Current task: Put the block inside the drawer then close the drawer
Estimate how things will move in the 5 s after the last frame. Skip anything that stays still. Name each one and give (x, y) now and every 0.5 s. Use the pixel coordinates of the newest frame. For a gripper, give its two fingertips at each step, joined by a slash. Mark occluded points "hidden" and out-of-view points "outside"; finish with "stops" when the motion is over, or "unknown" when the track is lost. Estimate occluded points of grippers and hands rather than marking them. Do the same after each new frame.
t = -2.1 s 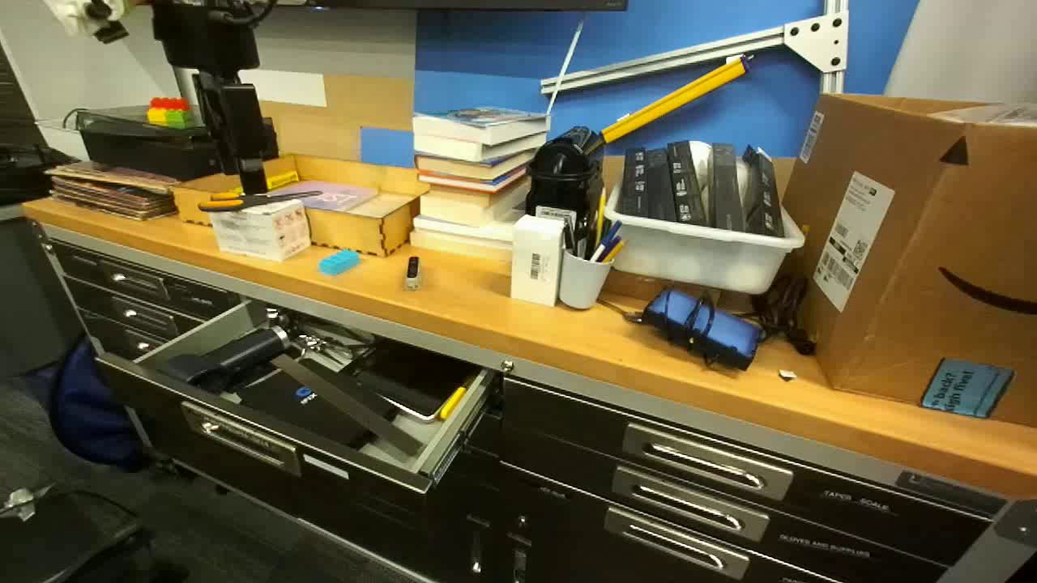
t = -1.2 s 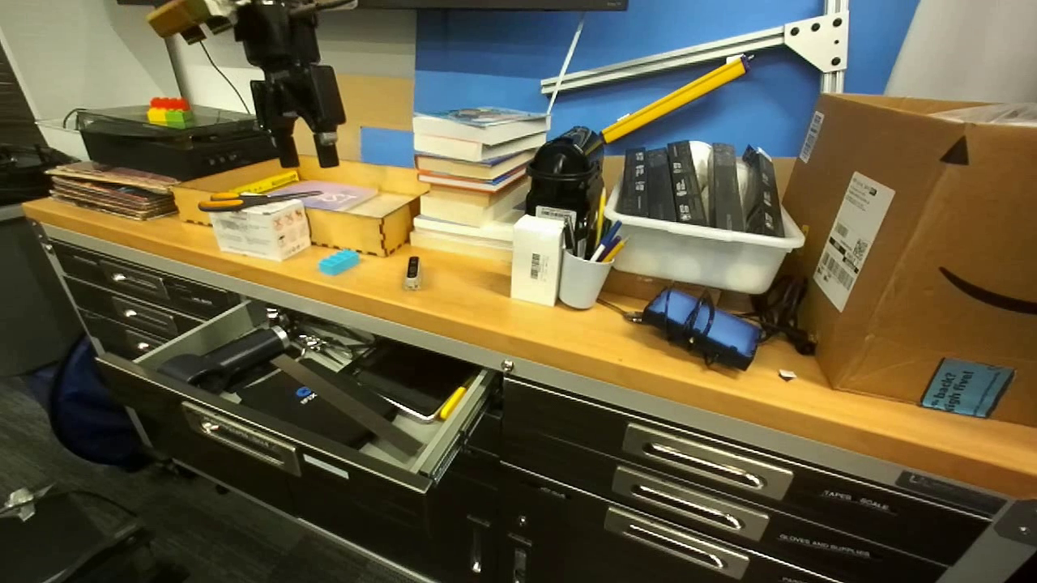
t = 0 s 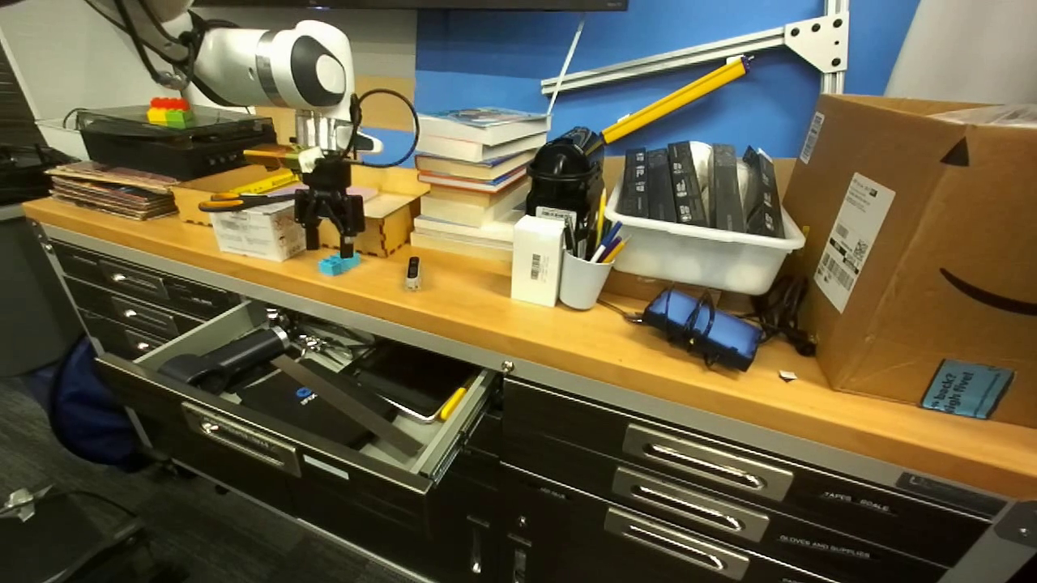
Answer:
light blue block: (339, 262) (340, 262) (332, 272) (316, 304) (312, 333) (321, 351) (329, 369) stops
gripper: (348, 257)/(316, 250) (355, 271)/(336, 265) (340, 268)/(329, 264) (320, 306)/(309, 301) (317, 333)/(298, 325) (321, 323)/(290, 308) (260, 410)/(236, 378) (263, 461)/(232, 425) (327, 428)/(287, 402) (317, 414)/(261, 391) (272, 486)/(222, 455)

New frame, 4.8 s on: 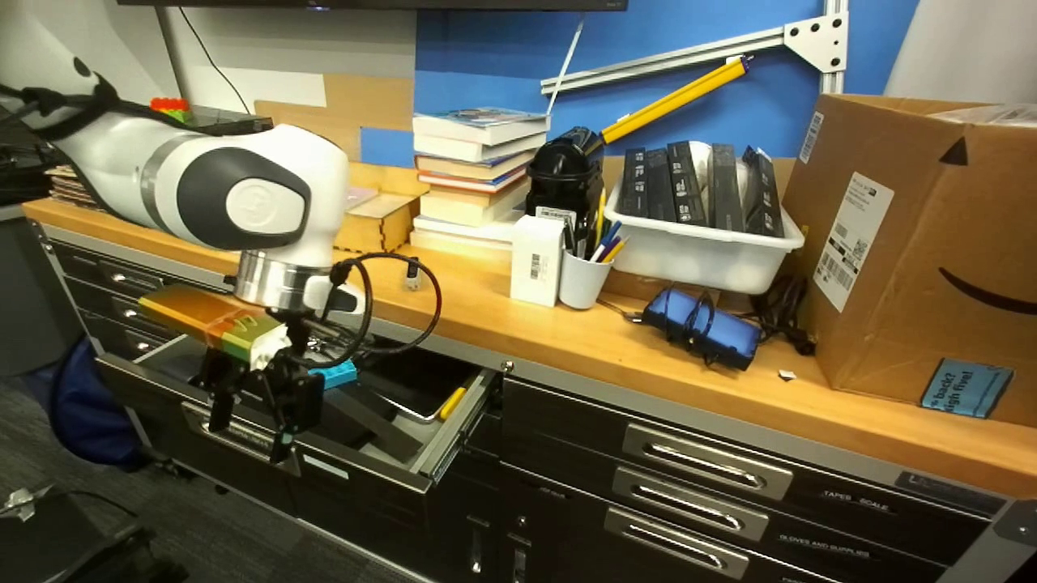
light blue block: (332, 376) (332, 376) (353, 359) hidden hidden hidden (371, 342) (371, 342) (371, 342) hidden hidden
black drawer with metal handle: (300, 405) (300, 405) (318, 394) (341, 381) (345, 379) (345, 379) (345, 379) (345, 379) (345, 379) (351, 376) (362, 371)
gripper: (279, 458)/(222, 430) (288, 500)/(252, 465) (327, 469)/(302, 433) (376, 419)/(347, 390) (390, 410)/(355, 382) (402, 382)/(356, 355) (369, 347)/(322, 328) (312, 382)/(271, 361) (313, 396)/(266, 376) (347, 406)/(302, 387) (377, 383)/(341, 360)

